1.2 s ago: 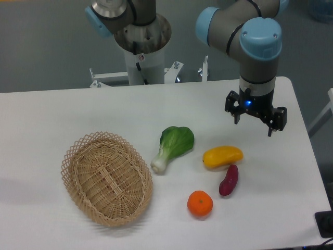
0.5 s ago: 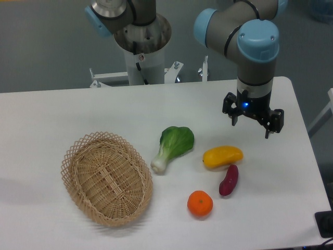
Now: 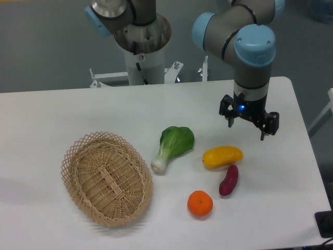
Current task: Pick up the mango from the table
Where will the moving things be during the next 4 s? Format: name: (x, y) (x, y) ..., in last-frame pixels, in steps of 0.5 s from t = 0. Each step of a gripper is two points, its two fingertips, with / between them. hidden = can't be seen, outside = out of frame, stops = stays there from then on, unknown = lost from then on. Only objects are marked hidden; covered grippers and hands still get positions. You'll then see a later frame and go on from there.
yellow mango: (223, 157) (223, 157) (223, 157) (223, 157) (222, 157) (222, 157) (229, 159) (243, 161) (253, 162)
gripper: (262, 137)/(232, 125) (251, 143)/(225, 129) (241, 157)/(220, 139) (231, 162)/(213, 143) (227, 163)/(210, 146) (223, 161)/(214, 152) (237, 165)/(226, 157) (252, 165)/(237, 160) (264, 166)/(246, 162)

